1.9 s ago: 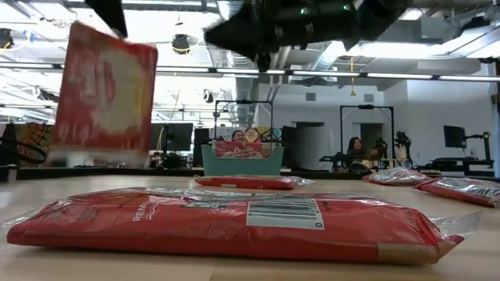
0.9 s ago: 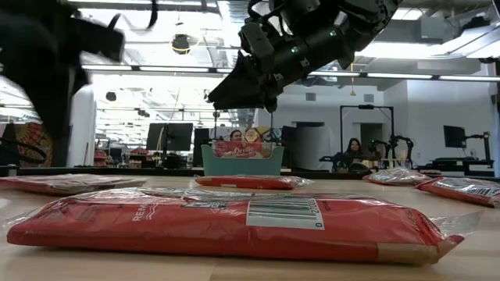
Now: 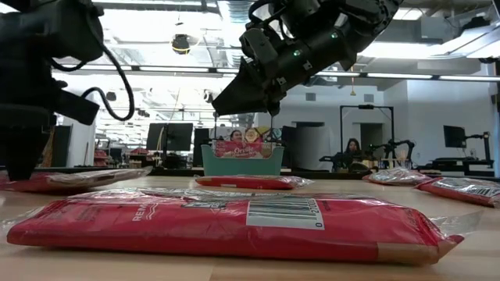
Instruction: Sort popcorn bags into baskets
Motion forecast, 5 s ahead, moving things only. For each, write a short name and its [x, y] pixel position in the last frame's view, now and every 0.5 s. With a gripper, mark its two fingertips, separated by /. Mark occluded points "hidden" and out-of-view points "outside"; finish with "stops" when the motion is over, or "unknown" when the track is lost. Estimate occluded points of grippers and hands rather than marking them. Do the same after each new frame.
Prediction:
red popcorn bag: [66, 181] [77, 163] [130, 134] [137, 133] [132, 139] [131, 140] [135, 131] [138, 123] [142, 117] [145, 112] [148, 106]
robot's left gripper: [11, 191]/[7, 195] [86, 139]/[86, 139] [142, 90]/[142, 90] [151, 87]/[151, 87] [159, 82]/[159, 82] [144, 80]/[140, 81] [126, 118]/[112, 117] [122, 123]/[119, 123] [119, 95]/[118, 94] [120, 104]/[120, 104] [134, 87]/[131, 87]
robot's right gripper: [216, 104]/[220, 111] [205, 75]/[207, 85] [183, 31]/[186, 54] [166, 67]/[170, 83] [171, 95]/[171, 95] [178, 106]/[178, 106] [173, 86]/[173, 86] [175, 69]/[175, 69] [181, 93]/[187, 101] [163, 61]/[172, 75] [172, 81]/[173, 82]

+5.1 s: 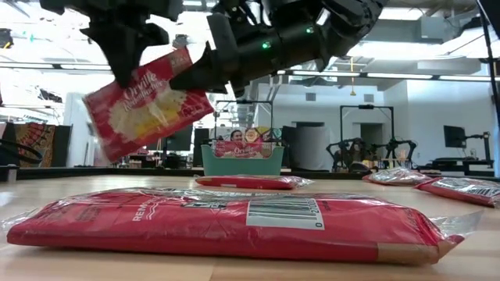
red popcorn bag: [148, 105] [162, 90] [175, 75] [198, 77] [229, 103] [239, 132] [243, 148] [243, 155] [243, 158] stops
robot's left gripper: [131, 88]/[126, 87] [127, 78]/[117, 77] [151, 43]/[149, 42] [181, 63]/[181, 63] [215, 99]/[215, 99] [230, 128]/[230, 128] [228, 144]/[228, 145] [229, 143]/[229, 144] [219, 141]/[221, 145] [223, 93]/[225, 94] [197, 106]/[201, 103]
robot's right gripper: [175, 82]/[175, 82] [203, 53]/[203, 53] [210, 42]/[210, 42] [245, 82]/[259, 90] [281, 60]/[294, 65] [289, 74]/[302, 79] [290, 76]/[302, 80] [290, 76]/[301, 80] [290, 76]/[301, 80] [291, 82]/[301, 85] [281, 93]/[285, 96]

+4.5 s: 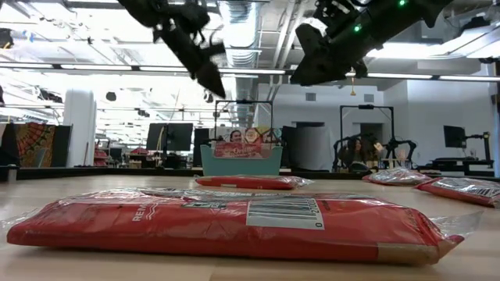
red popcorn bag: [250, 182] [250, 182] [250, 182] [250, 182] [250, 182] [250, 182] [253, 182] [273, 183] [262, 168] [240, 155] [227, 151]
robot's left gripper: [223, 96]/[226, 98] [199, 105]/[203, 102] [156, 126]/[158, 119] [157, 130]/[163, 126] [166, 122]/[172, 119] [187, 116]/[193, 113] [201, 178]/[213, 174] [217, 197]/[219, 198] [222, 154]/[222, 154] [217, 110]/[217, 110] [214, 107]/[214, 107]
robot's right gripper: [291, 82]/[301, 84] [283, 91]/[287, 94] [270, 142]/[273, 145] [287, 162]/[294, 165] [390, 166]/[398, 161] [345, 148]/[352, 149] [353, 131]/[360, 135] [353, 130]/[360, 133] [299, 109]/[306, 113] [242, 123]/[251, 133] [237, 122]/[243, 132]

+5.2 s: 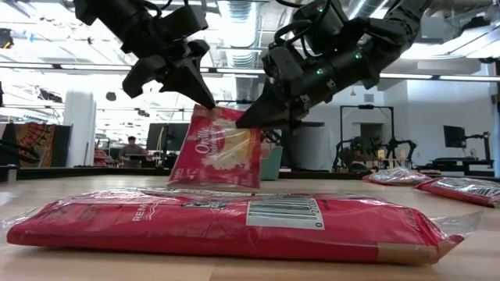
red popcorn bag: [218, 149] [220, 144] [240, 65] [237, 46] [235, 48] [233, 63] [229, 73] [217, 95] [221, 94] [223, 85] [248, 116]
robot's left gripper: [217, 104]/[217, 104] [196, 99]/[197, 100] [180, 100]/[186, 94] [202, 82]/[205, 69] [206, 61]/[207, 57] [199, 64]/[199, 64] [189, 72]/[189, 72] [177, 95]/[177, 95] [183, 88]/[183, 88] [188, 78]/[188, 78] [188, 73]/[190, 73]
robot's right gripper: [238, 123]/[240, 128] [243, 114]/[243, 115] [272, 51]/[272, 52] [271, 25]/[271, 25] [269, 20]/[269, 21] [264, 61]/[268, 73] [274, 39]/[276, 51] [245, 21]/[246, 29] [228, 70]/[229, 75] [228, 74]/[228, 74] [249, 105]/[249, 105]

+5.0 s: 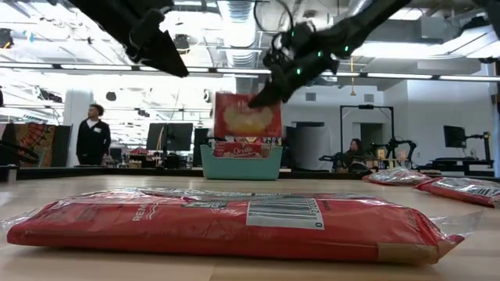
red popcorn bag: [248, 116] [246, 129] [245, 143] [244, 154] [243, 159] stops
robot's left gripper: [188, 73]/[190, 73] [194, 113]/[196, 114] [200, 113]/[202, 114] [204, 113]/[206, 113] [198, 118]/[201, 118] [179, 93]/[182, 92] [152, 110]/[154, 110] [126, 121]/[128, 121] [119, 144]/[120, 146] outside outside
robot's right gripper: [249, 105]/[249, 105] [243, 125]/[243, 126] [245, 136]/[245, 137] [245, 142]/[247, 146] [249, 108]/[256, 112] [265, 65]/[269, 71] [274, 59]/[279, 64] [264, 97]/[270, 103] [287, 117]/[293, 121] [294, 112]/[300, 116] [280, 122]/[287, 125]

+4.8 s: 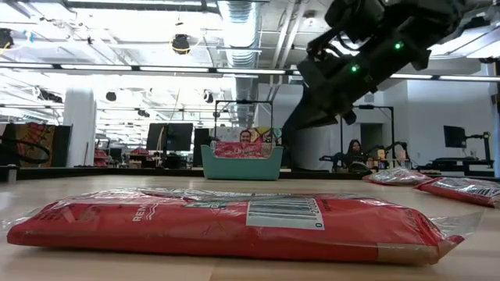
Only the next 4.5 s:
red popcorn bag: hidden hidden [2, 190] [15, 187] [29, 184] [39, 182] [43, 182] [52, 162] [66, 128] [74, 122]
robot's left gripper: outside outside outside [51, 25]/[51, 25] outside outside outside outside [17, 62]/[16, 62] [43, 59]/[43, 59]
robot's right gripper: [285, 126]/[291, 129] [271, 106]/[277, 110] [270, 105]/[276, 109] [252, 74]/[256, 81] [241, 96]/[245, 102] [230, 84]/[235, 90] [230, 84]/[235, 91] [230, 86]/[235, 92] [223, 62]/[226, 72] [132, 40]/[141, 58]

